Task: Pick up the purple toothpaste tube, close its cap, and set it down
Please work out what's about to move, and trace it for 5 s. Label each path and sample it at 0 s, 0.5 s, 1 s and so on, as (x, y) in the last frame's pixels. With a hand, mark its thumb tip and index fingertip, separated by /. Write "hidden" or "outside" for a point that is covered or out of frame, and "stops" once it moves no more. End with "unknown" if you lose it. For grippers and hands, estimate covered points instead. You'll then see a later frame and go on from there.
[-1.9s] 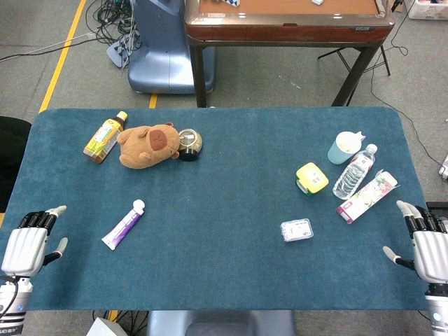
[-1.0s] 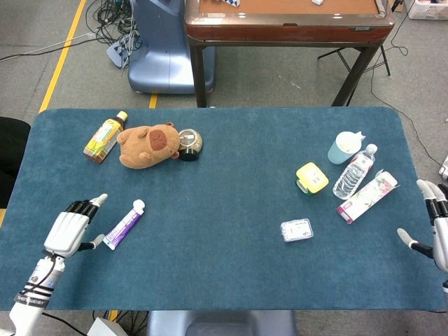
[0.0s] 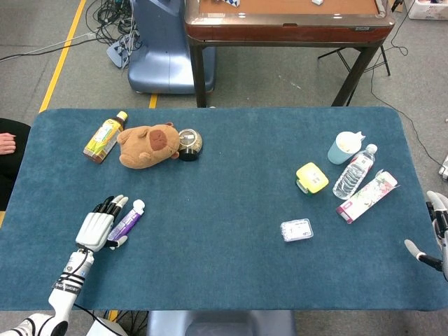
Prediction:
purple toothpaste tube: (124, 225) (120, 217) (119, 213) (119, 213) (121, 213) (122, 213) (135, 212) (161, 213) (173, 211) stops
left robot hand: (126, 237)/(127, 198) (117, 225)/(119, 187) (116, 223)/(121, 194) (120, 224)/(126, 205) (124, 221)/(126, 207) (125, 219)/(126, 207) (138, 216)/(140, 206) (163, 217)/(166, 206) (175, 215)/(178, 204) (179, 216)/(182, 205) (180, 215)/(182, 204)
right robot hand: (405, 241)/(428, 192) (407, 243)/(430, 195) (408, 244)/(431, 196) (408, 245)/(431, 197) (409, 246)/(432, 197) (404, 245)/(426, 197) (352, 240)/(355, 193) (282, 242)/(270, 204) (241, 241)/(228, 207) (219, 238)/(206, 205) (209, 235)/(197, 203)

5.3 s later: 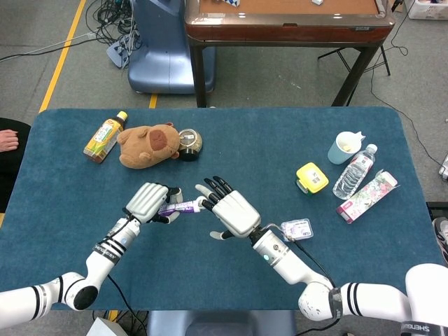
purple toothpaste tube: (177, 208) (179, 208) (179, 209) (178, 210) (182, 207) (186, 205) stops
left robot hand: (178, 213)/(181, 202) (179, 213)/(182, 202) (179, 213)/(181, 202) (176, 215)/(177, 203) (181, 212)/(183, 200) (186, 209)/(188, 198) (186, 210)/(189, 198) (189, 212)/(193, 198) (190, 211)/(193, 198) (188, 210)/(190, 198) (186, 210)/(187, 197)
right robot hand: (211, 234)/(199, 201) (213, 232)/(204, 201) (214, 231)/(208, 198) (213, 229)/(205, 180) (198, 223)/(194, 173) (184, 216)/(181, 168) (183, 211)/(180, 166) (183, 207)/(180, 161) (184, 204)/(181, 158) (183, 204)/(179, 158) (181, 206)/(177, 158)

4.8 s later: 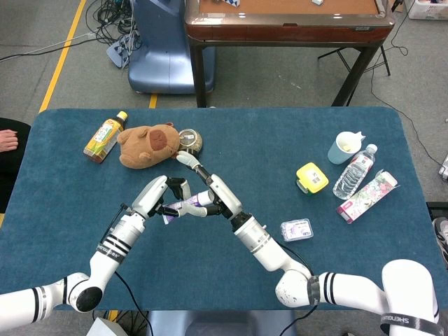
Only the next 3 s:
purple toothpaste tube: (188, 206) (186, 206) (179, 203) (174, 206) (169, 216) (164, 218) (159, 218)
left robot hand: (187, 210)/(188, 197) (186, 209)/(186, 197) (181, 205)/(178, 196) (176, 208)/(174, 200) (172, 219)/(171, 211) (167, 223)/(168, 213) (160, 221)/(167, 207)
right robot hand: (181, 205)/(177, 158) (180, 209)/(176, 160) (185, 218)/(176, 164) (200, 210)/(193, 155) (218, 209)/(214, 153) (239, 207)/(239, 153) (263, 202)/(265, 150)

